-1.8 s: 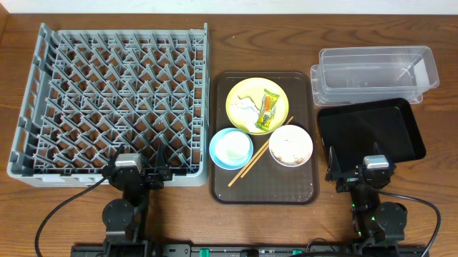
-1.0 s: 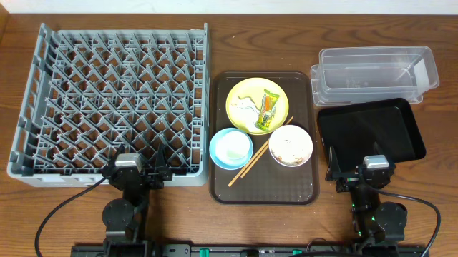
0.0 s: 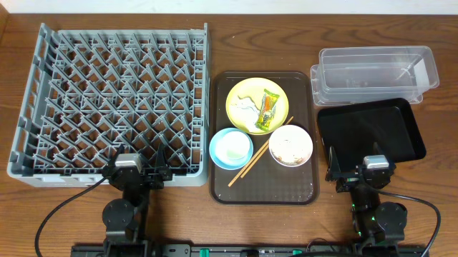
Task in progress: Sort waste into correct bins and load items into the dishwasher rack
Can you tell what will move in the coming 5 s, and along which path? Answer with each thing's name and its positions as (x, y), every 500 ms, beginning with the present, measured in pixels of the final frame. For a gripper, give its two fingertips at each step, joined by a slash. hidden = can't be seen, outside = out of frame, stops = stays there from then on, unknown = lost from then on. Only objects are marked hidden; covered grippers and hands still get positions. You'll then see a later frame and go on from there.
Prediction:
robot's right gripper: (333, 148)/(372, 145) (333, 148)/(372, 145) (333, 148)/(372, 145) (336, 143)/(377, 140) (332, 143)/(371, 140) (320, 114)/(356, 108) (306, 87)/(338, 83) (266, 88)/(285, 84) (260, 102)/(273, 102) (265, 110)/(270, 111) (268, 113)/(268, 113)

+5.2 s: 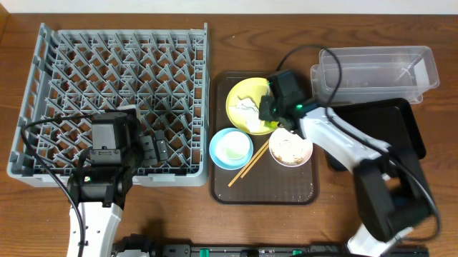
yellow-green snack wrapper: (271, 107) (341, 54) (346, 71) (349, 79) (350, 79) (350, 79) (350, 79) (351, 80) (351, 83) hidden (351, 83)
crumpled white tissue: (248, 114) (248, 114) (248, 114) (248, 114) (248, 112) (248, 111) (286, 75) (346, 52) (363, 79) hidden (364, 78)
robot's right gripper: (269, 107)/(269, 107) (332, 62)/(332, 62) (351, 50)/(367, 60) (284, 79)/(302, 80) (249, 112)/(263, 108) (251, 117)/(253, 117) (281, 72)/(281, 72) (356, 46)/(358, 46) (346, 57)/(365, 62) (293, 112)/(311, 110) (267, 152)/(282, 144)

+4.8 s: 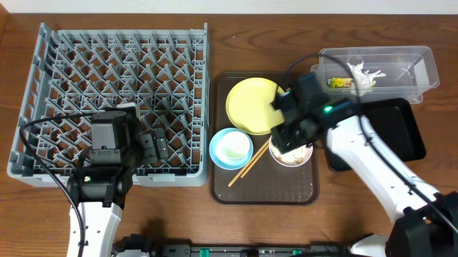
pale pink bowl: (291, 146) (291, 146) (292, 146) (294, 147) hidden hidden (351, 121) (347, 126) (353, 124) (361, 124) (366, 126)
rice food scraps: (290, 148) hidden hidden hidden hidden hidden (353, 128) (353, 135) (360, 138) stops
robot's right gripper: (274, 142)/(291, 135) (270, 158)/(280, 153) (273, 161)/(279, 159) (278, 158)/(279, 158) (277, 152)/(277, 152) (308, 115)/(308, 115) (343, 111)/(343, 111) (345, 116)/(345, 116) (362, 113)/(362, 113) (376, 116)/(376, 116) (383, 118)/(383, 118)

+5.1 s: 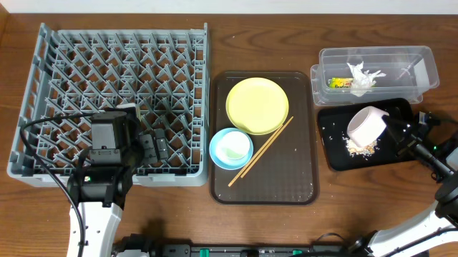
pale pink bowl: (367, 126) (382, 114) (382, 114) (364, 111) (330, 108) (293, 103) (264, 99) (252, 106) (246, 106) stops
white cup: (233, 146) (233, 146) (233, 146) (233, 146) (233, 146) (233, 146) (233, 146) (233, 146) (233, 146) (236, 145) (243, 133)
robot's right gripper: (383, 118)/(383, 118) (397, 106)/(397, 106) (397, 105)/(397, 105) (381, 102)/(381, 102) (344, 100)/(344, 100) (294, 94)/(294, 94) (253, 105)/(253, 105) (246, 112)/(253, 108) (244, 121)/(253, 115) (245, 140)/(249, 138) (254, 127)/(254, 127)

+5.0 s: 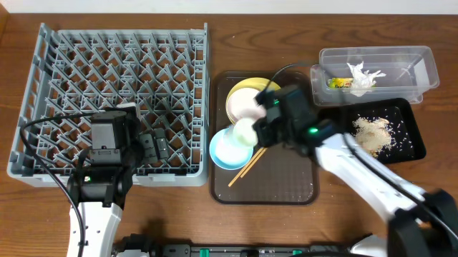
white cup: (243, 133) (248, 112) (251, 102) (252, 100) (253, 97) (254, 102) (255, 105) (257, 106) (248, 102) (213, 111) (172, 124)
robot's left gripper: (126, 140)/(163, 135) (173, 119)/(200, 116) (232, 106)/(243, 106) (241, 100)/(250, 98) (247, 108)/(258, 105) (254, 107)/(263, 108) (260, 104)/(267, 105) (264, 107)/(270, 108) (255, 106)/(263, 111) (202, 90)/(213, 90) (149, 116)/(169, 109)
robot's right gripper: (254, 127)/(254, 127) (275, 99)/(275, 99) (258, 97)/(258, 97) (264, 88)/(264, 88) (266, 87)/(266, 87) (264, 91)/(264, 91) (261, 97)/(261, 97) (261, 98)/(261, 98) (260, 98)/(260, 95) (261, 107)/(262, 105) (273, 122)/(278, 121)

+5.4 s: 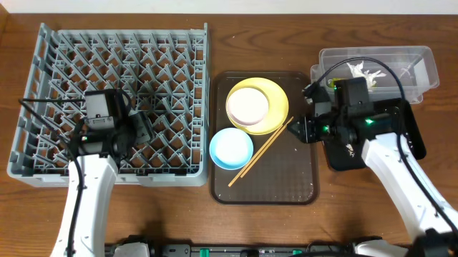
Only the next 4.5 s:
white cup: (140, 133) (142, 139) (145, 143) stops
robot's left gripper: (124, 133)/(147, 125) (129, 144)/(151, 137) (126, 146)/(154, 137) (122, 137)/(155, 126) (166, 107)/(203, 108) (229, 139)/(260, 152) (246, 153)/(257, 158) (248, 154)/(255, 157) (247, 157)/(253, 159) (249, 158)/(250, 158)
robot's right gripper: (289, 127)/(294, 126) (295, 123)/(301, 122) (294, 124)/(303, 122) (295, 124)/(305, 122) (306, 134)/(322, 132) (330, 136)/(348, 139) stops

